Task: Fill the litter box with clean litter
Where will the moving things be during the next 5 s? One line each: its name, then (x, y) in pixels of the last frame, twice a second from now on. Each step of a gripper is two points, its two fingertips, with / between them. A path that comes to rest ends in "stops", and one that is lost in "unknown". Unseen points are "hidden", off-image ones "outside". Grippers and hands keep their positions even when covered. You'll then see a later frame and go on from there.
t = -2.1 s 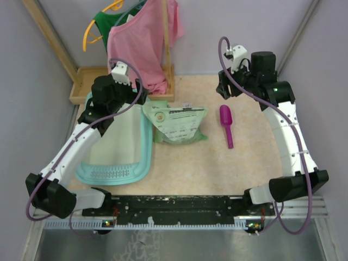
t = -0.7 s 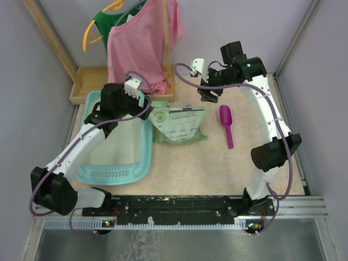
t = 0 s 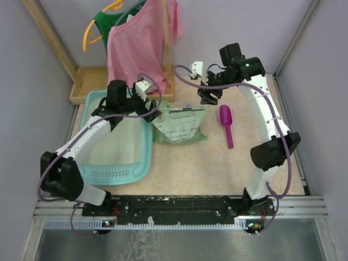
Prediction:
metal bag clip: (187, 108) (187, 108) (187, 108) (185, 110) (184, 113) (184, 115) (184, 115) stops
robot's left gripper: (149, 101)/(160, 113) (152, 98)/(161, 110) (156, 104)/(163, 116) (162, 114)/(162, 114) (159, 121)/(159, 121) (162, 121)/(162, 121) stops
robot's right gripper: (201, 103)/(202, 91) (201, 105)/(202, 92) (199, 103)/(200, 90) (199, 103)/(200, 91) (198, 115)/(197, 102) (190, 120)/(188, 108) (189, 122)/(187, 111) (189, 118)/(187, 106) (188, 120)/(187, 108) (187, 120)/(186, 113) (187, 118)/(186, 114)

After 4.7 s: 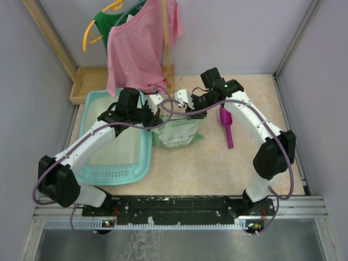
metal bag clip: (186, 116) (187, 115) (199, 107) (219, 91) (238, 95) (239, 117) (242, 120) stops
robot's right gripper: (187, 119)/(186, 114) (187, 118)/(186, 113) (192, 112)/(192, 108) (215, 89)/(218, 85) (238, 93)/(241, 92) (239, 114)/(242, 113) (241, 114)/(247, 113) (232, 101)/(238, 100) (215, 111)/(218, 109) (207, 121)/(209, 120) (207, 122)/(207, 122)

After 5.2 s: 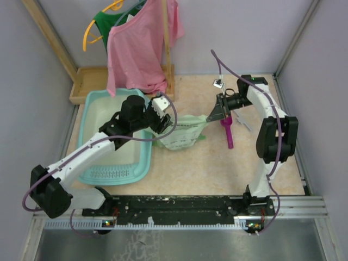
robot's left gripper: (165, 113)/(173, 123) (160, 103)/(172, 117) (157, 100)/(170, 116) (156, 102)/(168, 116) (147, 106)/(160, 121) (142, 97)/(153, 108) (144, 103)/(150, 109) (145, 118)/(151, 121) (165, 126)/(165, 126) (161, 116)/(161, 116) (162, 113)/(162, 113)
robot's right gripper: (207, 121)/(207, 121) (211, 121)/(211, 121) (216, 111)/(217, 111) (211, 123)/(215, 115) (212, 132)/(216, 122) (213, 132)/(217, 122) (213, 134)/(217, 124) (213, 133)/(217, 123) (214, 131)/(219, 122) (219, 119)/(226, 112) (213, 117)/(217, 107)

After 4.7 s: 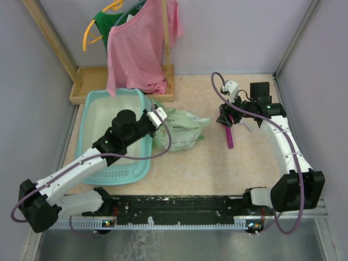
light green litter bag: (179, 128) (179, 129) (179, 130) (180, 130) (180, 130) (180, 131) (182, 129) (185, 124) (187, 121) stops
robot's left gripper: (165, 117)/(165, 117) (162, 114)/(162, 114) (165, 118)/(165, 118) (164, 119)/(164, 119) (164, 120)/(164, 120) (166, 121)/(166, 121) (173, 119)/(173, 119) (176, 112)/(176, 112) (174, 95)/(174, 95) (175, 101)/(175, 101) (173, 104)/(173, 104)
robot's right gripper: (217, 120)/(223, 112) (205, 125)/(206, 113) (200, 111)/(203, 101) (199, 116)/(200, 108) (197, 123)/(198, 116) (195, 127)/(196, 126) (199, 113)/(199, 113) (203, 99)/(204, 99) (211, 98)/(211, 98) (207, 113)/(211, 106) (203, 118)/(205, 112)

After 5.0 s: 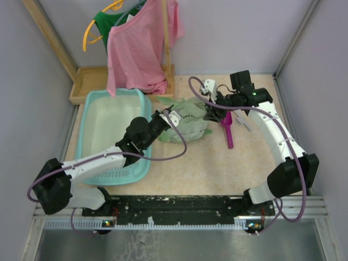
light green litter bag: (185, 120) (185, 120) (186, 120) (190, 122) (191, 124) (188, 125) (188, 124) (187, 124) (186, 128) (185, 131) (185, 131)
robot's left gripper: (173, 104)/(173, 104) (174, 105)/(174, 105) (177, 103)/(177, 103) (183, 101)/(183, 101) (174, 107)/(174, 107) (171, 110)/(171, 110) (172, 110)/(173, 111) (168, 101)/(174, 105) (164, 97)/(174, 103) (169, 99)/(178, 105) (167, 90)/(179, 96)
robot's right gripper: (203, 118)/(205, 112) (202, 119)/(202, 114) (205, 121)/(205, 120) (209, 127)/(209, 127) (212, 110)/(215, 105) (206, 106)/(210, 102) (223, 110)/(228, 107) (225, 107)/(230, 105) (225, 107)/(230, 105) (224, 110)/(229, 107) (225, 111)/(230, 108)

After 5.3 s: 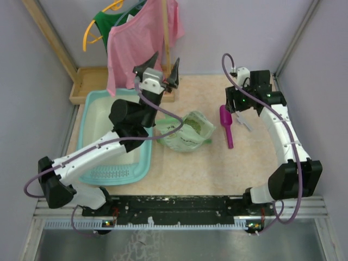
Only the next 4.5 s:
magenta plastic scoop: (227, 125) (227, 125) (227, 125) (227, 125) (228, 124) (231, 114) (235, 101) (228, 110) stops
robot's left gripper: (160, 52)/(179, 59) (170, 18)/(189, 24) (171, 56)/(186, 60) (168, 59)/(182, 63) (170, 63)/(184, 67) (173, 66)/(187, 70) (180, 81)/(191, 88) (190, 96)/(197, 105) (200, 102)/(204, 109) (206, 96)/(209, 103)
robot's right gripper: (227, 107)/(236, 104) (230, 129)/(240, 127) (229, 130)/(238, 128) (228, 136)/(236, 134) (229, 141)/(233, 139) (239, 128)/(242, 126) (251, 109)/(254, 106) (245, 116)/(248, 112) (245, 111)/(247, 108) (243, 114)/(246, 111)

